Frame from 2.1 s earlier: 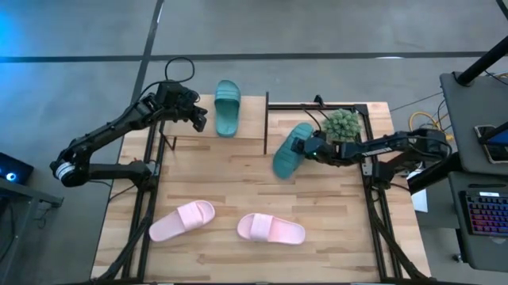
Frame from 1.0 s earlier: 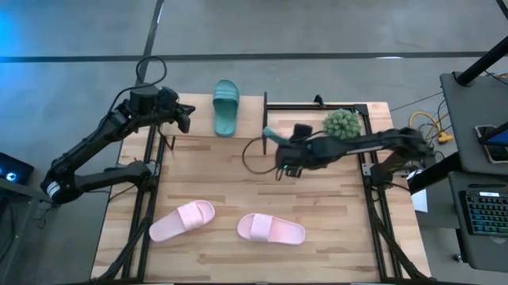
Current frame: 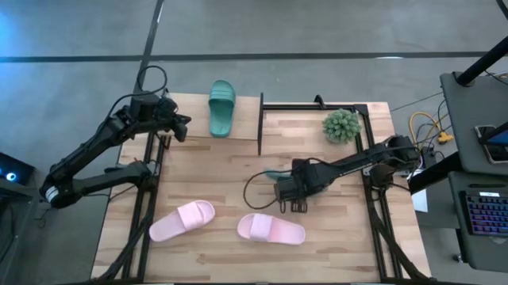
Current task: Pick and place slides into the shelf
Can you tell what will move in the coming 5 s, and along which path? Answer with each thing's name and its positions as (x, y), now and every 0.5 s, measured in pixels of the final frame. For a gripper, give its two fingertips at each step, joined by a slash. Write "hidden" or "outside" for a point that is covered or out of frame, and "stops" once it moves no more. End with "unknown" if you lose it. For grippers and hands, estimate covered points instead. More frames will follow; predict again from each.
teal slide sandal: (291, 177) (293, 201) (296, 202) (295, 203) (295, 204) (295, 205) (284, 201) (261, 187) (243, 184) (235, 185) (234, 185)
robot's left gripper: (189, 119)/(189, 119) (188, 118)/(188, 118) (187, 118)/(187, 118) (187, 118)/(187, 118) (188, 118)/(188, 118) (188, 119)/(188, 119) (188, 119)/(188, 119) (190, 124)/(190, 124) (188, 126)/(188, 126) (184, 131)/(184, 131) (185, 147)/(185, 147)
robot's right gripper: (294, 193)/(294, 181) (298, 213)/(302, 200) (305, 199)/(314, 189) (303, 202)/(311, 194) (296, 203)/(306, 196) (303, 201)/(309, 196) (290, 182)/(290, 182) (266, 166)/(266, 166) (242, 171)/(242, 171) (231, 177)/(231, 169) (231, 156)/(236, 143)

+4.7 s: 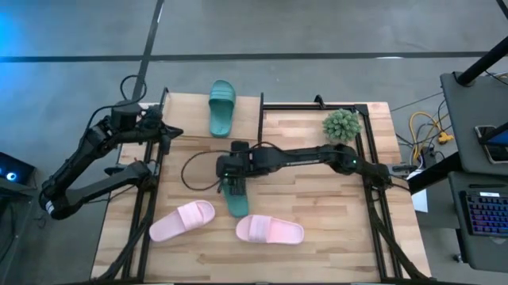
teal slide sandal: (234, 185) (234, 185) (233, 185) (233, 184) (233, 184) (233, 184) (233, 184) (232, 183) (233, 183) (230, 184) (214, 163)
robot's left gripper: (181, 131)/(181, 131) (187, 145)/(187, 145) (211, 142)/(211, 142) (217, 155)/(217, 155) (226, 179)/(226, 179) (230, 183)/(233, 188) (223, 178)/(227, 185) (221, 169)/(226, 175) (228, 171)/(229, 173) (229, 174)/(229, 174) (203, 136)/(203, 136)
robot's right gripper: (229, 174)/(230, 163) (243, 138)/(251, 126) (256, 130)/(264, 118) (272, 123)/(279, 111) (296, 90)/(305, 79) (311, 79)/(321, 68) (309, 78)/(318, 67) (304, 85)/(312, 74) stops

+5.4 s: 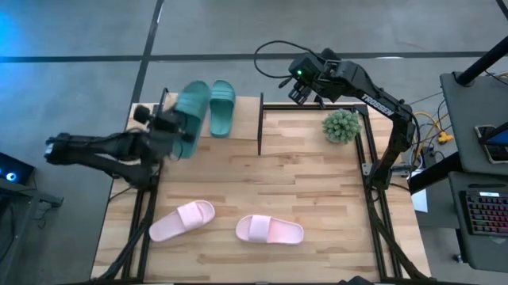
teal slide sandal: (190, 120) (188, 110) (197, 112) (196, 112) stops
robot's left gripper: (173, 102)/(173, 102) (176, 95)/(176, 95) (186, 97)/(186, 97) (186, 96)/(191, 99) (181, 105)/(188, 110) (179, 124)/(186, 129) (185, 141)/(191, 146) (186, 141)/(191, 146) (191, 145)/(196, 151) (181, 143)/(188, 149) (170, 131)/(178, 135)
robot's right gripper: (301, 79)/(310, 69) (301, 79)/(310, 69) (300, 79)/(310, 69) (299, 77)/(309, 68) (298, 76)/(308, 67) (277, 90)/(286, 82) (248, 96)/(253, 91) (239, 97)/(240, 97) (238, 95)/(238, 94) (236, 97)/(236, 97) (232, 92)/(233, 92)

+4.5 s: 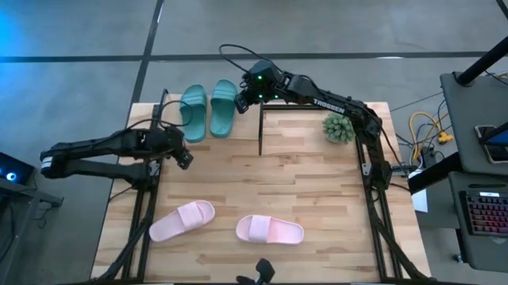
robot's left gripper: (181, 143)/(188, 149) (170, 131)/(178, 135) (165, 122)/(173, 121) (182, 107)/(188, 107) (175, 108)/(177, 108) (178, 104)/(178, 104) (182, 100)/(182, 100) (174, 101)/(174, 101) (176, 117)/(176, 117) (181, 126)/(181, 126) (183, 123)/(183, 123)

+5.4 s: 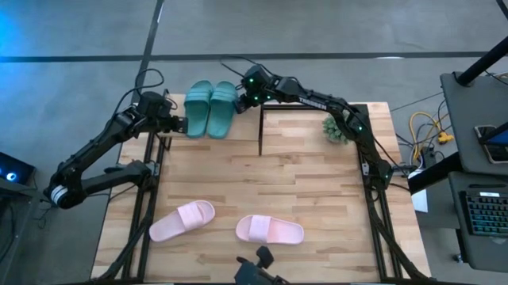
robot's left gripper: (183, 123)/(183, 123) (181, 121)/(181, 121) (182, 124)/(182, 124) (190, 133)/(190, 133) (213, 148)/(213, 148) (201, 166)/(201, 166) (193, 202)/(193, 202) (189, 203)/(189, 203) (177, 208)/(177, 208) (172, 224)/(172, 224) (177, 228)/(177, 228)
robot's right gripper: (238, 103)/(238, 103) (238, 102)/(239, 101) (248, 104)/(249, 104) (259, 143)/(259, 143) (260, 167)/(260, 166) (281, 184)/(282, 183) (289, 186)/(290, 186) (276, 167)/(276, 167) (252, 155)/(253, 155) (257, 144)/(258, 143) (256, 146)/(257, 145)

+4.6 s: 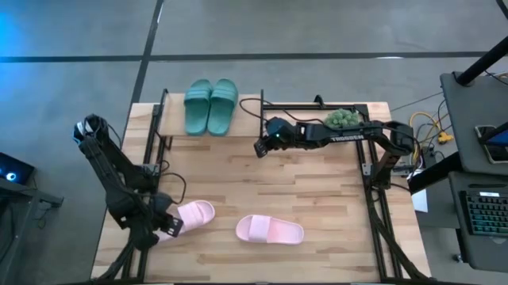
pink slide sandal: (183, 220) (183, 220) (183, 220) (183, 220) (185, 217) (190, 191) (194, 175) stops
robot's left gripper: (173, 225)/(173, 225) (177, 229)/(177, 229) (178, 227)/(180, 227) (179, 219)/(186, 220) (188, 223)/(194, 224) (201, 186)/(202, 186) (207, 172)/(209, 171) (201, 179)/(207, 177) (199, 194)/(205, 199) (182, 194)/(183, 195) (190, 197)/(191, 198)
robot's right gripper: (258, 141)/(259, 140) (259, 150)/(259, 149) (274, 149)/(278, 147) (278, 152)/(285, 148) stops

